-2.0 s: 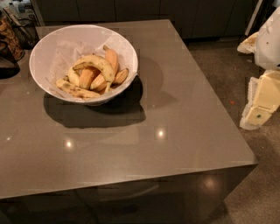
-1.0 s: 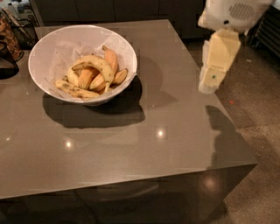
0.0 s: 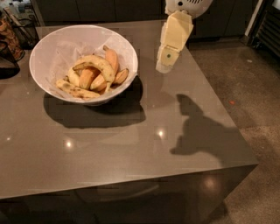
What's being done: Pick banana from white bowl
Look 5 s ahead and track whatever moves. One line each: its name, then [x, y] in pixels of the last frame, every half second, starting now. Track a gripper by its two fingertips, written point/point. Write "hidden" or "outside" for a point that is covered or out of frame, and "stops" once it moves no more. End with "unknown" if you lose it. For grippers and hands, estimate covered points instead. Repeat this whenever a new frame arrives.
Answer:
robot gripper: [163, 70]/[167, 12] [160, 69]/[166, 11] [153, 67]/[164, 11] [128, 68]/[140, 16] [116, 68]/[129, 18] [102, 67]/[118, 20] [94, 63]/[113, 20] [90, 65]/[112, 26] [87, 66]/[111, 31] [83, 68]/[110, 35] [81, 70]/[108, 36]

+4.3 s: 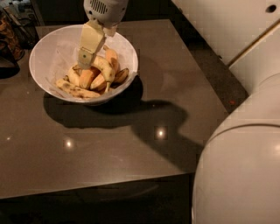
robot gripper: [84, 67]/[110, 35] [82, 69]/[109, 36] [79, 71]/[108, 37] [78, 72]/[106, 39] [78, 73]/[105, 43] [78, 74]/[103, 47] [79, 74]/[101, 50] [79, 74]/[100, 53] [85, 70]/[96, 58] [87, 67]/[93, 60] [87, 68]/[93, 61]

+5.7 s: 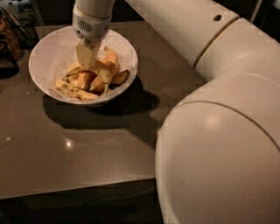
spotted yellow banana: [93, 68] [93, 67] [93, 59] [92, 48] [88, 45] [82, 40] [76, 35] [72, 37] [62, 45] [63, 60] [63, 76]
robot gripper: [85, 68]/[91, 61] [87, 66]/[92, 59] [88, 58]/[94, 51] [87, 46]/[93, 39] [84, 42]/[89, 35] [77, 37]/[83, 30] [70, 31]/[76, 25] [65, 34]/[71, 27] [53, 40]/[60, 33] [55, 56]/[62, 48] [57, 72]/[64, 63]

